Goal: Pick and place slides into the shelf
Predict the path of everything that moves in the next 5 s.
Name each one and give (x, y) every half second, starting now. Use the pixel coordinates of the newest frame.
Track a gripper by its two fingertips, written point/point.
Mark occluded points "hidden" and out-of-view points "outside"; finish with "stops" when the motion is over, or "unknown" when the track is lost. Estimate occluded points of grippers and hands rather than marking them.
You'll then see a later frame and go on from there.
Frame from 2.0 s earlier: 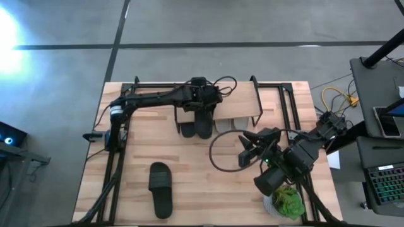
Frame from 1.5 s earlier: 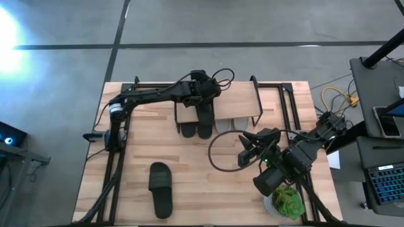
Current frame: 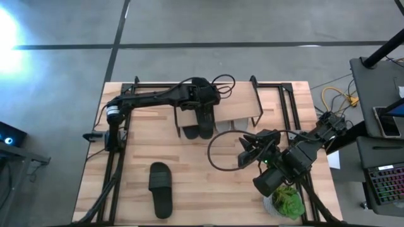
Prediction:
black slide sandal: (203, 104) (204, 107) (204, 107) (204, 109) (204, 111) (205, 113) (203, 117) stops
wooden shoe shelf with black frame: (218, 106) (217, 108) (217, 107) (217, 108) (217, 108) (217, 109) (215, 113) stops
dark slipper: (189, 119) (190, 120) (190, 120) (190, 121) (190, 122) (190, 122) (190, 129) stops
robot's left gripper: (208, 96)/(209, 102) (206, 100)/(207, 106) (207, 97)/(208, 104) (206, 104)/(207, 110) (207, 110)/(208, 116) (207, 114)/(208, 120) (207, 124)/(207, 129) (207, 114)/(208, 120) (205, 111)/(206, 118) (188, 118)/(190, 124) (186, 143)/(190, 149)
robot's right gripper: (240, 138)/(243, 136) (240, 138)/(243, 135) (240, 140)/(244, 138) (241, 140)/(244, 138) (241, 140)/(244, 138) (241, 141)/(244, 139) (241, 141)/(244, 139) (241, 141)/(244, 139) (241, 141)/(244, 139) (242, 143)/(245, 142) (236, 162)/(236, 162)

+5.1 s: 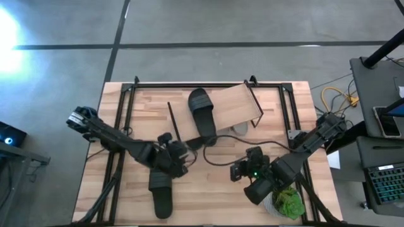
black slide sandal: (161, 190) (161, 190) (161, 190) (161, 190) (161, 190) (161, 189) (162, 185) (163, 181) (179, 156) (206, 117) (226, 100)
robot's left gripper: (185, 147)/(188, 152) (179, 158)/(180, 160) (155, 174)/(155, 174) (153, 190)/(155, 199) (140, 191)/(143, 202) (148, 188)/(152, 198) (156, 180)/(160, 187) (162, 173)/(162, 173) (167, 154)/(167, 154) (198, 105)/(198, 105) (222, 84)/(222, 84)
robot's right gripper: (236, 162)/(236, 162) (232, 177)/(232, 177) (213, 191)/(213, 191) (213, 194)/(215, 191) (197, 197)/(200, 189) (195, 188)/(198, 181) (210, 185)/(213, 179) (228, 182)/(231, 179) (231, 174)/(233, 172) (240, 172)/(242, 170) (246, 161)/(247, 159)

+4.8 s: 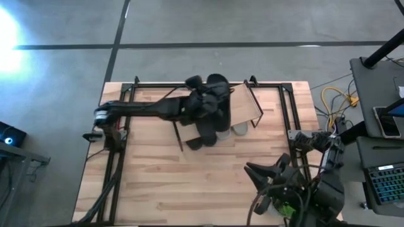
black slide sandal: (219, 103) (235, 96) (229, 95) (228, 99) (228, 104) stops
robot's left gripper: (211, 86)/(211, 86) (231, 79)/(231, 79) (226, 79)/(226, 79) (226, 86)/(226, 86) (226, 87)/(227, 91) (223, 89)/(225, 96) (222, 107)/(223, 115) (183, 123)/(187, 131) (169, 141)/(174, 143) (158, 140)/(163, 141) (160, 140)/(164, 139)
robot's right gripper: (245, 166)/(247, 163) (248, 155)/(250, 152) (249, 152)/(251, 150) (249, 152)/(250, 150) (248, 153)/(250, 150) (248, 153)/(249, 151) (247, 154)/(249, 152) (234, 159)/(236, 158) (255, 173)/(255, 173) (236, 182)/(236, 182) (220, 173)/(220, 173)

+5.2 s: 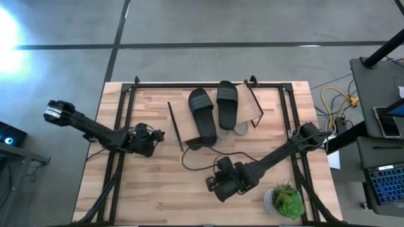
robot's left gripper: (161, 135)/(165, 134) (172, 132)/(176, 131) (178, 133)/(178, 133) (175, 131)/(175, 131) (179, 127)/(179, 127) (180, 127)/(180, 127) (173, 136)/(173, 136) (173, 145)/(173, 145) (172, 151)/(172, 151) stops
robot's right gripper: (215, 174)/(215, 174) (208, 170)/(208, 170) (205, 169)/(205, 169) (198, 172)/(198, 172) (197, 165)/(197, 165) (201, 161)/(201, 161) (202, 174)/(202, 174) (194, 161)/(194, 161) (190, 150)/(190, 150) (191, 159)/(191, 159) (213, 162)/(214, 162)

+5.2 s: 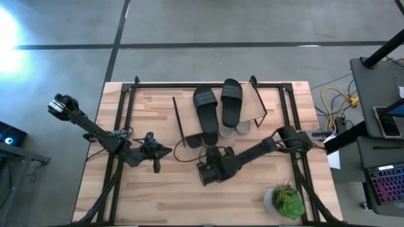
robot's right gripper: (210, 155)/(210, 155) (212, 143)/(212, 143) (214, 152)/(214, 152) (236, 137)/(236, 137) (251, 112)/(251, 112) (253, 100)/(253, 100) (243, 85)/(243, 85) (244, 84)/(244, 84) (243, 88)/(243, 88) (236, 90)/(236, 90) (242, 79)/(242, 79)

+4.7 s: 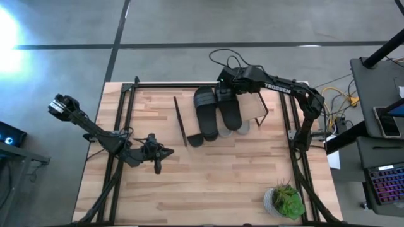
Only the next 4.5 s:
robot's right gripper: (236, 89)/(236, 89) (224, 82)/(224, 82) (195, 115)/(195, 115) (195, 130)/(195, 130) (198, 131)/(198, 131) (202, 127)/(202, 127) (205, 127)/(205, 127) (225, 138)/(225, 138) (251, 159)/(251, 159) (248, 149)/(248, 149)

